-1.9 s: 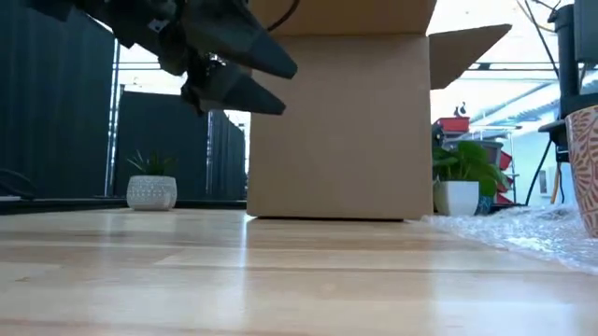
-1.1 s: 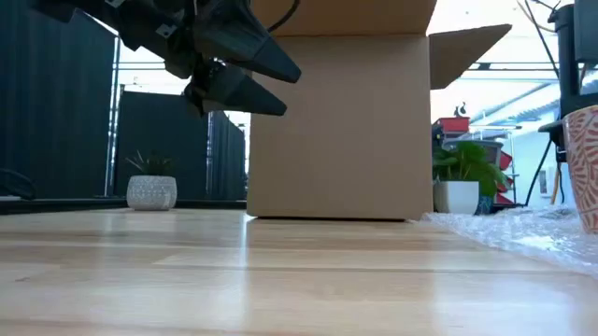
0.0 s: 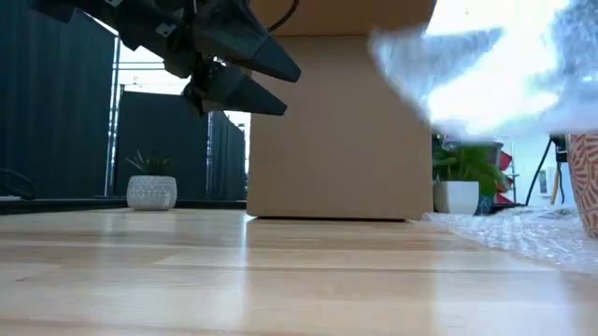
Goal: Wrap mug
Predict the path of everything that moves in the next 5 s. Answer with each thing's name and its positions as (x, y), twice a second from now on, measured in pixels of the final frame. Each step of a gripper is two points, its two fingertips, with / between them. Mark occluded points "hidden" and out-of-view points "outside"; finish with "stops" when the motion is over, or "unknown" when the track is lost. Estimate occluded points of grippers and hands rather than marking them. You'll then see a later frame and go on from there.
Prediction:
red and white patterned mug: (587, 168) (587, 168) (587, 168) (587, 168) (587, 168) (586, 166) (584, 162) (589, 154) (595, 159) (596, 167) (595, 168)
clear bubble wrap sheet: (519, 126) (519, 131) (552, 162) (554, 179) (549, 192) (544, 198) (539, 199) (534, 203) (533, 207) stops

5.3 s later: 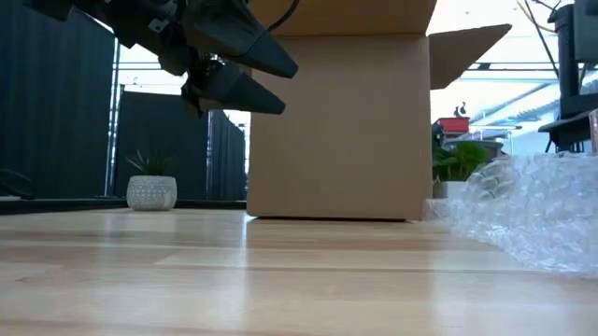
clear bubble wrap sheet: (533, 210) (533, 211) (533, 212) (533, 213) (533, 214) (539, 215) (546, 214) (548, 190) (542, 138) (538, 155) (535, 169)
left gripper: (295, 73)/(283, 108) (295, 73)/(283, 108) (295, 73)/(283, 108) (295, 73)/(283, 108) (295, 73)/(283, 108) (298, 69)/(285, 106) (301, 63)/(287, 102) (303, 58)/(289, 98) (303, 57)/(289, 98) (301, 54)/(288, 98) (301, 50)/(287, 97)

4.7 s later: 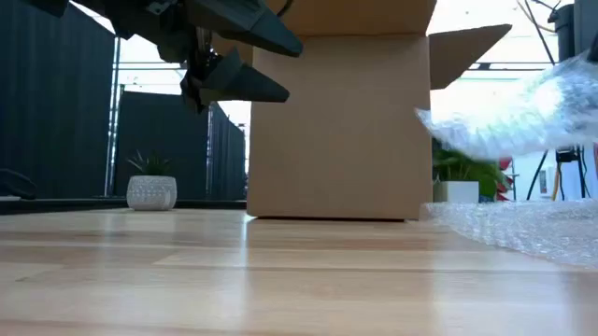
red and white patterned mug: (595, 168) (595, 168) (595, 168) (595, 168) (586, 162) (576, 155) (565, 147) (530, 151) (520, 157) (509, 155) (502, 157)
clear bubble wrap sheet: (533, 165) (537, 171) (538, 181) (538, 182) (527, 177) (512, 171) (498, 165) (465, 152) (453, 154) (462, 156) (453, 152)
left gripper: (301, 50)/(287, 97) (301, 50)/(287, 97) (301, 50)/(287, 97) (299, 48)/(287, 96) (308, 40)/(295, 92) (319, 31)/(305, 87) (331, 22)/(315, 82) (355, 4)/(333, 70) (363, 5)/(335, 67) (447, 58)/(397, 79) (453, 56)/(392, 70)
right gripper: (589, 59)/(596, 63) (568, 89)/(577, 92) (582, 107)/(591, 108) outside outside outside (572, 61)/(589, 58) (540, 57)/(563, 53) (533, 58)/(556, 54) (533, 61)/(556, 56) (533, 54)/(561, 49)

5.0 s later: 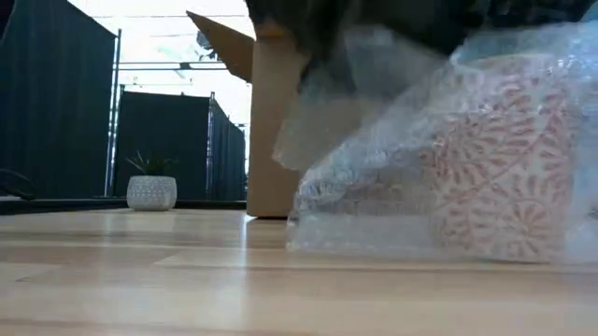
red and white patterned mug: (502, 157) (497, 157) (493, 157) (488, 156) (495, 156) (497, 156) (505, 155) (521, 155) (536, 154) (544, 156) (553, 158)
clear bubble wrap sheet: (453, 152) (453, 153) (453, 155) (453, 157) (455, 157) (457, 160) (466, 163) (480, 163) (492, 163) (499, 162) (505, 161)
left gripper: (453, 56)/(392, 70) (455, 62)/(392, 91) (456, 67)/(393, 107) (455, 64)/(396, 105) (459, 49)/(403, 77) (380, 101)/(376, 102) (360, 125)/(369, 128) (418, 96)/(392, 124) (465, 73)/(413, 121) (470, 72)/(422, 119) (475, 72)/(430, 117)
right gripper: (533, 54)/(561, 49) (521, 46)/(555, 42) (510, 42)/(551, 40) (499, 55)/(551, 51) (509, 72)/(562, 70) (516, 79)/(570, 79) (517, 75)/(566, 75) (523, 67)/(561, 67) (528, 62)/(557, 62) (530, 67)/(560, 67) (532, 72)/(563, 72)

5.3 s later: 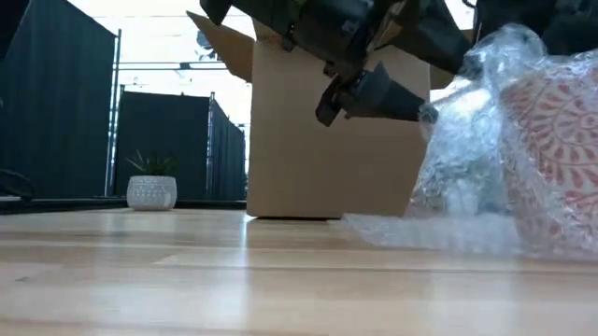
red and white patterned mug: (558, 159) (561, 158) (563, 157) (566, 156) (569, 156) (571, 156) (570, 156) (568, 156) (565, 157) stops
clear bubble wrap sheet: (509, 161) (509, 164) (509, 168) (515, 170) (520, 172) (523, 173) (523, 174) (521, 175) (517, 174) (515, 173) (513, 172)
left gripper: (477, 72)/(435, 116) (482, 74)/(438, 118) (486, 77)/(441, 119) (509, 78)/(462, 118) (533, 79)/(483, 117) (547, 79)/(495, 116) (549, 79)/(496, 116) (550, 80)/(494, 116) (545, 72)/(485, 106) (539, 54)/(479, 91) (537, 43)/(478, 84)
right gripper: (533, 75)/(565, 75) (528, 72)/(568, 72) (523, 70)/(570, 70) (534, 71)/(574, 68) (545, 72)/(577, 66) (551, 71)/(579, 63) (565, 67)/(588, 61) (575, 68)/(593, 65) (569, 76)/(591, 74) (565, 81)/(589, 81) (564, 82)/(588, 82)

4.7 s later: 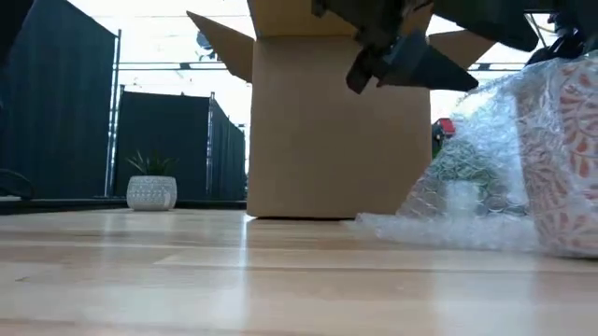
left gripper: (536, 46)/(477, 85) (537, 41)/(478, 83) (537, 42)/(478, 83) (542, 37)/(482, 80) (561, 51)/(505, 95) (572, 69)/(514, 111) (572, 75)/(511, 115) stops
right gripper: (565, 82)/(589, 82) (563, 82)/(587, 82) (566, 81)/(589, 81) (569, 75)/(591, 75) (570, 74)/(591, 74) (570, 77)/(591, 75) (568, 65)/(592, 62) (556, 61)/(591, 54) (528, 84)/(575, 75) stops

